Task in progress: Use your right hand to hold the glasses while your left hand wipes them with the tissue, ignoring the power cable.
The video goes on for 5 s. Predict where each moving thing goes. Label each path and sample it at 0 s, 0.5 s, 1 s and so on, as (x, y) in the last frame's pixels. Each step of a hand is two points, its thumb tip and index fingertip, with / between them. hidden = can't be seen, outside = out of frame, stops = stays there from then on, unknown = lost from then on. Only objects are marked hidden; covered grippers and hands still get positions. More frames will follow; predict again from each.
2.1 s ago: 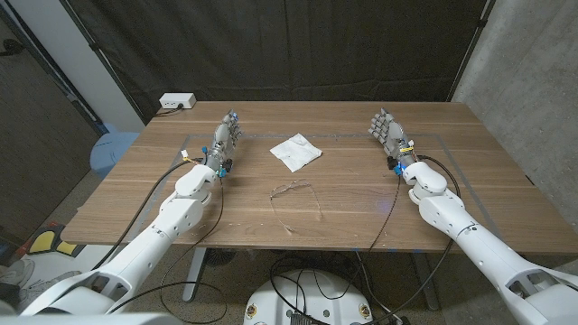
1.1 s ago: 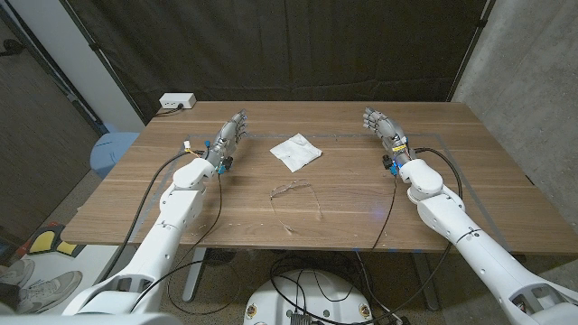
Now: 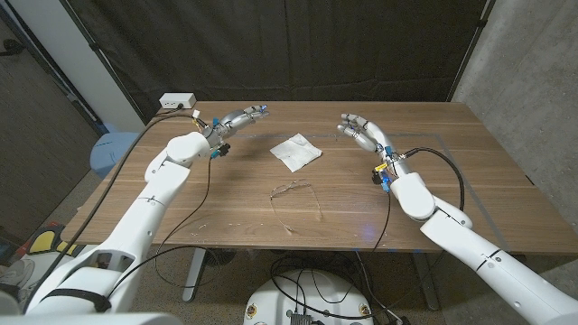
left robot hand: (264, 116)/(266, 107) (271, 115)/(269, 108) (273, 119)/(271, 109) (274, 123)/(274, 111) (275, 130)/(279, 115) (274, 137)/(280, 119) stops
right robot hand: (338, 127)/(341, 116) (324, 137)/(328, 120) (310, 148)/(313, 127) (300, 159)/(300, 138) (294, 170)/(290, 150) (290, 180)/(283, 160) (288, 186)/(281, 166) (289, 187)/(281, 171) (288, 189)/(280, 175) (287, 191)/(281, 177) (288, 189)/(284, 178)

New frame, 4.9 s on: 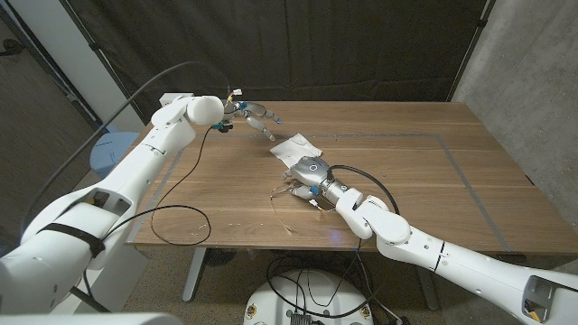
clear-framed glasses: (294, 196) (295, 197) (296, 199) (297, 198) (297, 184) (298, 171) (298, 160) (299, 148) stops
white tissue: (296, 153) (296, 153) (296, 153) (296, 153) (296, 153) (296, 153) (296, 153) (296, 153) (294, 151) (291, 150) (289, 141)
left robot hand: (274, 140)/(280, 123) (274, 139)/(281, 121) (275, 138)/(282, 119) (275, 139)/(283, 121) (278, 144)/(290, 123) (281, 149)/(296, 131) (285, 153)/(301, 139) (288, 158)/(306, 148) (288, 156)/(300, 149) (288, 154)/(294, 151) (286, 143)/(290, 139)
right robot hand: (288, 189)/(284, 178) (290, 189)/(287, 181) (292, 189)/(290, 183) (292, 188)/(290, 183) (297, 175)/(295, 170) (303, 165)/(300, 160) (308, 157)/(306, 152) (312, 149)/(311, 144) stops

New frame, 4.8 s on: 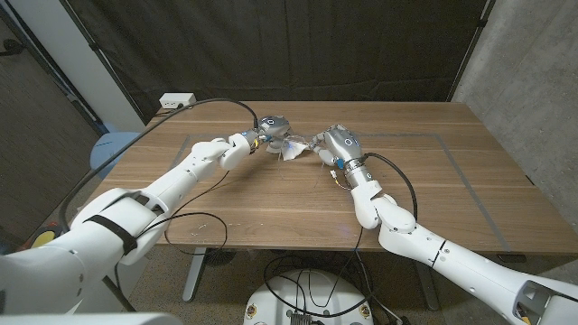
clear-framed glasses: (300, 146) (301, 143) (300, 142) (302, 145) (304, 145) (309, 141) (313, 134) (317, 128) (318, 124) stops
white tissue: (289, 147) (289, 131) (291, 117) (295, 108) (298, 101) (301, 102) (301, 106) (301, 110) (304, 110) stops
left robot hand: (286, 150)/(291, 146) (286, 133)/(290, 129) (290, 118)/(294, 116) (293, 109)/(297, 108) (296, 103)/(299, 102) (297, 103)/(301, 102) (299, 108)/(303, 105) (299, 112)/(303, 108) (302, 113)/(306, 109) (306, 109)/(312, 103) (304, 110)/(310, 104)
right robot hand: (314, 148)/(311, 144) (315, 141)/(312, 137) (312, 136)/(311, 134) (312, 139)/(310, 136) (315, 139)/(312, 136) (320, 135)/(319, 131) (325, 128)/(323, 123) (327, 120)/(324, 116) (327, 116)/(324, 112) stops

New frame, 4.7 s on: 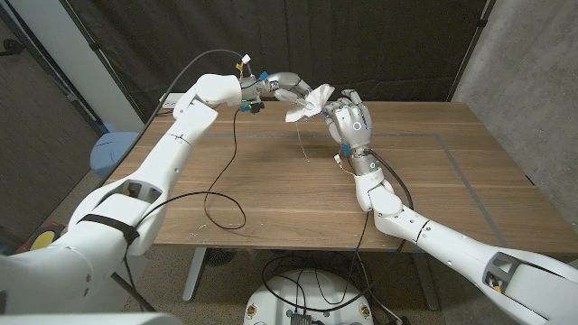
clear-framed glasses: (316, 124) (319, 123) (322, 123) (322, 123) (322, 123) (322, 123) (325, 124) (329, 129) (334, 139) (336, 149) (335, 158)
white tissue: (310, 103) (304, 111) (298, 118) (302, 113) (301, 108) (292, 97) (280, 96) (272, 109) (267, 125) (264, 139) (263, 148)
left robot hand: (307, 106)/(313, 100) (302, 112)/(308, 107) (297, 119)/(303, 113) (301, 114)/(308, 107) (299, 106)/(307, 101) (293, 92)/(301, 90) (281, 93)/(289, 91) (275, 107)/(280, 103) (270, 124)/(275, 119) (266, 138)/(271, 135) (263, 148)/(269, 145)
right robot hand: (326, 116)/(323, 111) (328, 116)/(324, 111) (329, 115)/(324, 110) (330, 115)/(325, 110) (329, 115)/(324, 110) (329, 114)/(324, 109) (333, 114)/(327, 110) (335, 119)/(331, 115) (336, 131)/(332, 127) (336, 142)/(332, 139) (336, 151)/(332, 148)

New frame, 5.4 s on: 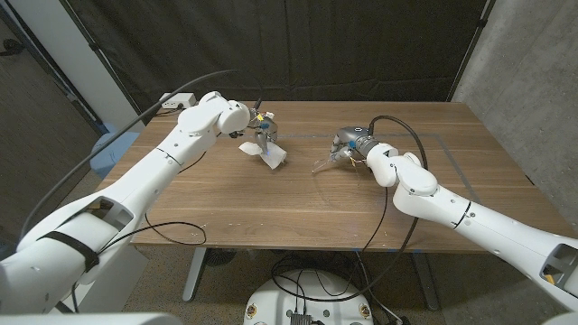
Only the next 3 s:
left robot hand: (265, 153)/(270, 149) (275, 160)/(286, 135) (284, 144)/(293, 112) (287, 132)/(294, 99) (286, 124)/(290, 90) (281, 111)/(281, 79) (275, 106)/(273, 72)
right robot hand: (335, 157)/(331, 153) (332, 163)/(331, 158) (332, 163)/(331, 154) (330, 163)/(329, 147) (324, 152)/(329, 136) (320, 133)/(331, 121) (323, 120)/(335, 109)

